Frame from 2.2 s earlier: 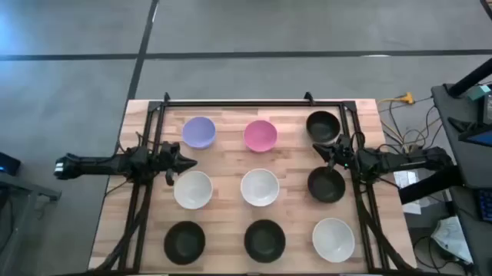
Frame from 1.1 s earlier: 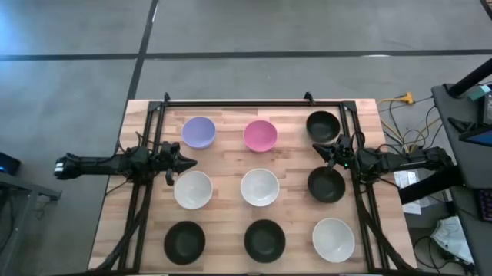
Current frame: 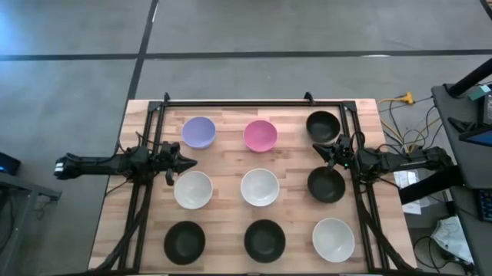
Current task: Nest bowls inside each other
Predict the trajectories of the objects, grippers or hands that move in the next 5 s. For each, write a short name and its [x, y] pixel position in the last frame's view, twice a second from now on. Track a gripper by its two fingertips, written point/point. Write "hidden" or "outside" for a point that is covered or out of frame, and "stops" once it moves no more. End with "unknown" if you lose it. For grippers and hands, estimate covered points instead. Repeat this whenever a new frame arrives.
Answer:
robot's left gripper: [199, 165]/[199, 165] [199, 165]/[199, 165] [199, 165]/[199, 165] [192, 143]/[192, 143] [160, 118]/[160, 118] [179, 103]/[179, 103] [212, 87]/[212, 87] [215, 78]/[215, 78] [218, 90]/[218, 90] [214, 96]/[214, 96] [206, 104]/[206, 104]
robot's right gripper: [312, 145]/[312, 145] [312, 145]/[312, 145] [317, 137]/[317, 137] [334, 125]/[334, 125] [344, 119]/[344, 119] [323, 102]/[323, 102] [318, 83]/[318, 83] [264, 128]/[264, 128] [271, 148]/[271, 148] [268, 151]/[267, 145] [268, 154]/[267, 147]

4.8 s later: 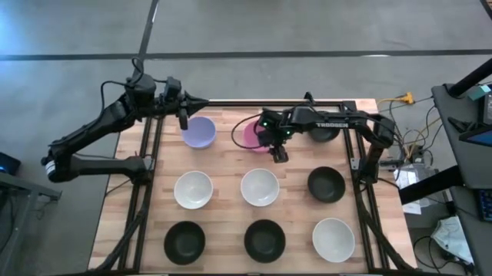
pink bowl: [261, 136] [265, 134] [263, 154] [259, 178] [256, 180] [257, 183] [259, 185] [258, 179] stops
white bowl: [260, 187] [260, 187] [260, 187] [260, 187] [260, 187] [260, 187] [260, 187] [259, 181] [259, 176] stops
robot's right gripper: [267, 153]/[265, 146] [267, 150]/[267, 150] [268, 140]/[268, 140] [273, 193]/[273, 193] [266, 197]/[266, 197] [267, 199]/[267, 199] [268, 202]/[268, 202] [266, 194]/[266, 194] [267, 192]/[266, 190] [265, 189]/[264, 187] [268, 188]/[267, 188]

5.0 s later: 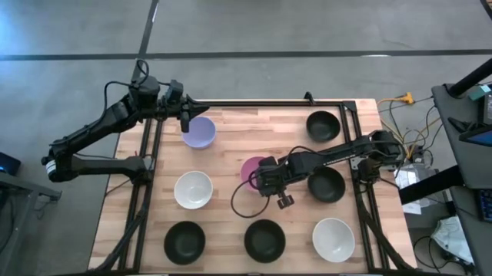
black bowl: [323, 126] [323, 126] [323, 126] [323, 126] [317, 130] [291, 146] [264, 162] [257, 172] [258, 170] [259, 172] [261, 174]
robot's left gripper: [210, 106]/[210, 106] [210, 106]/[210, 106] [213, 110]/[213, 110] [220, 105]/[220, 105] [222, 101]/[222, 101] [222, 106]/[222, 106] [220, 112]/[220, 112] [215, 116]/[215, 116] [210, 114]/[210, 114] stops
robot's right gripper: [268, 188]/[267, 188] [275, 164]/[275, 164] [307, 131]/[308, 131] [309, 138]/[315, 133] [311, 139]/[311, 139] [291, 129]/[291, 129] [272, 181]/[272, 181] [269, 190]/[269, 190] [268, 187]/[268, 187] [271, 189]/[271, 189] [272, 189]/[272, 189]

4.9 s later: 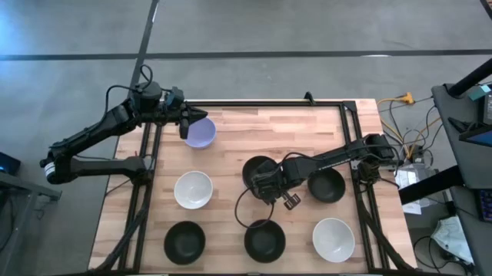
robot's left gripper: [208, 114]/[208, 114] [207, 117]/[207, 117] [203, 119]/[203, 119] [202, 119]/[202, 119] [202, 120]/[202, 120] [202, 120]/[202, 120] [201, 120]/[201, 120] [213, 130]/[214, 131] [204, 137]/[210, 142] [204, 143]/[208, 149] [209, 144]/[209, 144]
robot's right gripper: [272, 189]/[272, 189] [271, 188]/[270, 186] [267, 189]/[264, 184] [267, 187]/[267, 187] [268, 190]/[268, 189] [269, 189]/[269, 189] [289, 180]/[289, 180] [288, 175]/[288, 173] [290, 164]/[290, 160] [286, 166]/[287, 162] [287, 167]/[287, 164]

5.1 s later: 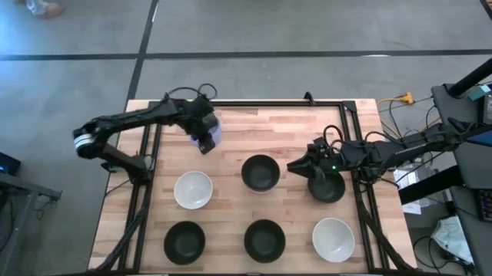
lavender bowl: [204, 131] [236, 158] [255, 163] [259, 167] [260, 170] [259, 173] stops
robot's left gripper: [214, 144]/[214, 144] [226, 175]/[226, 175] [247, 176]/[247, 176] [248, 182]/[248, 182] [250, 185]/[250, 185] [255, 184]/[251, 190] [251, 187]/[251, 188] [249, 188]/[249, 188] [247, 188]/[247, 188] [226, 172]/[226, 172] [197, 163]/[199, 170]
robot's right gripper: [287, 168]/[287, 165] [312, 139]/[311, 135] [323, 144]/[321, 141] [321, 154]/[319, 151] [324, 158]/[322, 156] [325, 160]/[322, 158] [325, 160]/[322, 158] [325, 160]/[322, 158] [325, 160]/[322, 158] [323, 161]/[321, 158] [315, 162]/[313, 159]

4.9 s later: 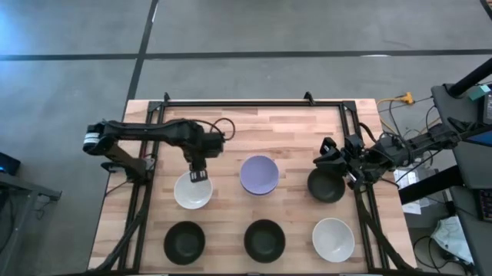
white bowl: [193, 190] [193, 189] [194, 188] [213, 182] [238, 174] [263, 166] [263, 169] [257, 175] stops
robot's left gripper: [201, 163]/[201, 168] [196, 165]/[196, 176] [196, 172]/[196, 172] [220, 153]/[220, 153] [261, 144]/[261, 144] [258, 149]/[258, 149] [247, 160]/[247, 160] [245, 160]/[245, 160] [247, 159]/[248, 161] [250, 152]/[253, 159] [260, 155]/[260, 155]
robot's right gripper: [316, 163]/[314, 161] [314, 156]/[313, 153] [316, 144]/[315, 142] [316, 134]/[316, 132] [324, 129]/[324, 127] [341, 142]/[339, 139] [338, 149]/[336, 147] [333, 145]/[331, 143] [325, 147]/[324, 145] [317, 150]/[316, 148] [314, 149]/[313, 147]

